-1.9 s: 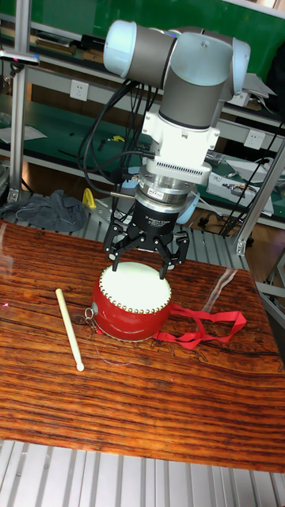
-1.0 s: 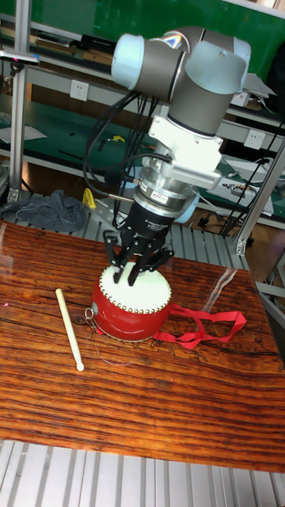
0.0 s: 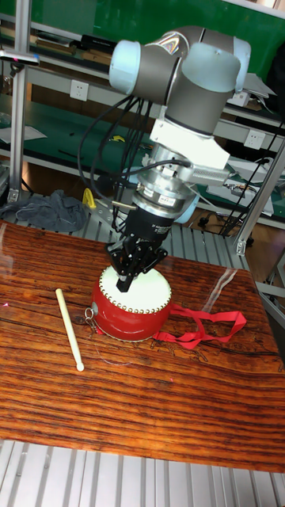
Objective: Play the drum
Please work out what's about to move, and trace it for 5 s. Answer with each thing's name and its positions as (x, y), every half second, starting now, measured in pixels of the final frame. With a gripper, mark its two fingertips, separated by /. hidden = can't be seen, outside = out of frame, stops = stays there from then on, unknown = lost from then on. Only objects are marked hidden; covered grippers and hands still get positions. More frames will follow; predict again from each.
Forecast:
black two-finger gripper: (121, 291)/(124, 291) (111, 287)/(114, 287) (101, 283)/(105, 282) (92, 280)/(95, 280) (85, 283)/(88, 283) (78, 287)/(81, 286) (70, 290)/(73, 289) (59, 294)/(62, 293) (54, 297)/(58, 296) (57, 300)/(64, 298) (61, 302)/(70, 300)

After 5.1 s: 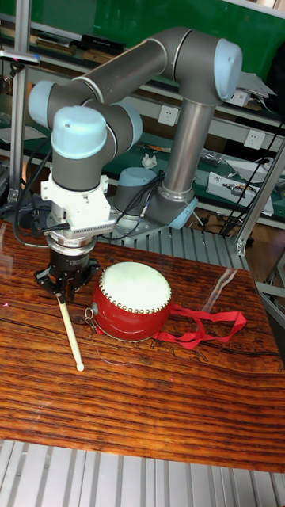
wooden drumstick: (69, 330) (69, 330) (69, 330) (69, 330) (69, 330) (70, 330) (70, 330) (71, 329) (75, 328) (74, 330) (75, 331)
black two-finger gripper: (62, 303)/(71, 301) (61, 307)/(73, 303) (59, 307)/(73, 303) (58, 306)/(73, 302) (57, 305)/(72, 302) (57, 306)/(71, 303) (58, 309)/(71, 305) (60, 311)/(71, 308) (61, 312)/(69, 309) (60, 314)/(68, 311) (59, 315)/(67, 312)

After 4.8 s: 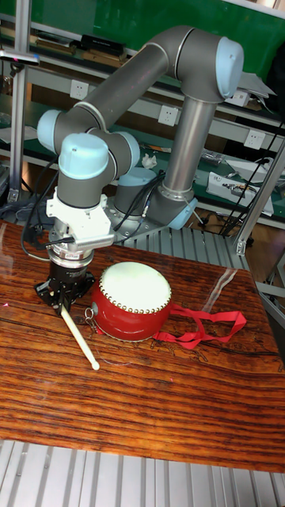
wooden drumstick: (74, 331) (76, 332) (79, 333) (84, 334) (89, 335) (93, 331) (96, 321) (98, 311) (99, 301) (99, 290) (98, 279)
black two-finger gripper: (59, 315)/(67, 312) (58, 315)/(66, 312) (57, 316)/(66, 313) (59, 320)/(66, 316) (61, 325)/(66, 319) (63, 324)/(67, 318) (66, 315)/(69, 309) (68, 306)/(71, 300) (70, 297)/(72, 291) (70, 288)/(72, 282) (70, 278)/(72, 272)

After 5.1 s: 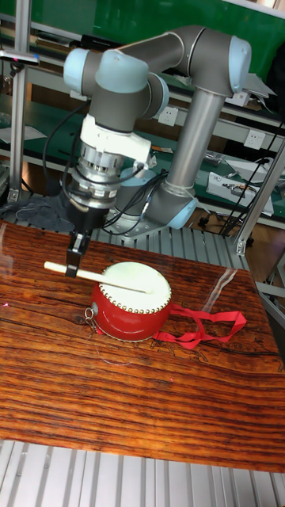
wooden drumstick: (98, 277) (96, 272) (93, 266) (91, 262) (85, 274) (82, 280) (81, 276) (80, 272) (77, 269) (72, 272) (73, 279)
black two-finger gripper: (70, 276)/(72, 270) (68, 270)/(70, 265) (66, 265)/(68, 259) (64, 260)/(66, 255) (59, 275)/(61, 270) (56, 282)/(58, 276) (56, 275)/(59, 270) (55, 268)/(59, 263) (54, 261)/(60, 256) (54, 259)/(61, 255) (57, 266)/(65, 262)

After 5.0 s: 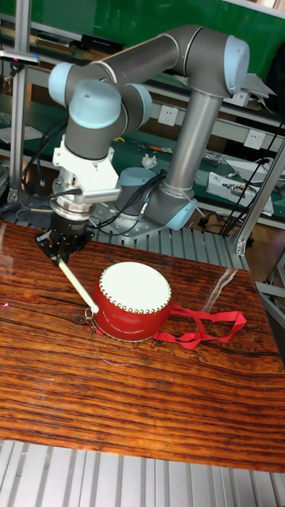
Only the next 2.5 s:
wooden drumstick: (73, 279) (70, 290) (67, 301) (66, 308) (65, 314) (65, 320)
black two-finger gripper: (57, 266)/(65, 262) (55, 277)/(63, 274) (53, 288)/(62, 286) (51, 291)/(62, 288) (47, 293)/(62, 290) (45, 294)/(61, 290)

